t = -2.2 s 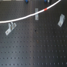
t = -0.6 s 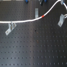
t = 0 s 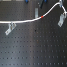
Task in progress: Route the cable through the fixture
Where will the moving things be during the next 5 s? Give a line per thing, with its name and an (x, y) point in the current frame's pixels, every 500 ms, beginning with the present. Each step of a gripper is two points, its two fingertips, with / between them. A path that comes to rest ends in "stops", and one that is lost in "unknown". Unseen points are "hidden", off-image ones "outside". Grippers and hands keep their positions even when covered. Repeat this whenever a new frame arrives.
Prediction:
white cable with red and blue tape: (41, 17) (37, 19) (36, 21) (36, 21) (36, 21) (36, 21) (36, 21) (36, 21) (36, 21) (37, 19) (37, 18)
robot gripper: (61, 7)/(61, 6) (54, 8)/(55, 6) (48, 8)/(49, 7) (48, 8)/(49, 6) (48, 8)/(48, 6) (48, 8)/(49, 6) (47, 8)/(48, 7) (47, 8)/(47, 6) (48, 7)/(48, 5) (49, 6)/(49, 4) (51, 4)/(51, 2)

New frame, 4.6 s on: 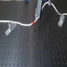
white cable with red and blue tape: (37, 19) (37, 17) (38, 13) (39, 9) (39, 10) (38, 12) (37, 16) (38, 17) (38, 18) (38, 20) (38, 20)
robot gripper: (49, 5)/(50, 4) (51, 3)/(51, 2) (55, 2)/(55, 1) (58, 1)/(59, 0) outside outside outside outside outside (64, 14)/(65, 12) (62, 13)/(63, 12)

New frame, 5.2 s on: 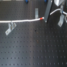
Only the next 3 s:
white cable with red and blue tape: (38, 19) (38, 19) (38, 19) (38, 19) (37, 19) (39, 18) (37, 19)
robot gripper: (61, 13)/(62, 12) (59, 14)/(60, 12) (58, 14)/(59, 13) (58, 13)/(58, 12) (57, 11)/(58, 10) (57, 8)/(57, 6) (54, 8)/(54, 6)

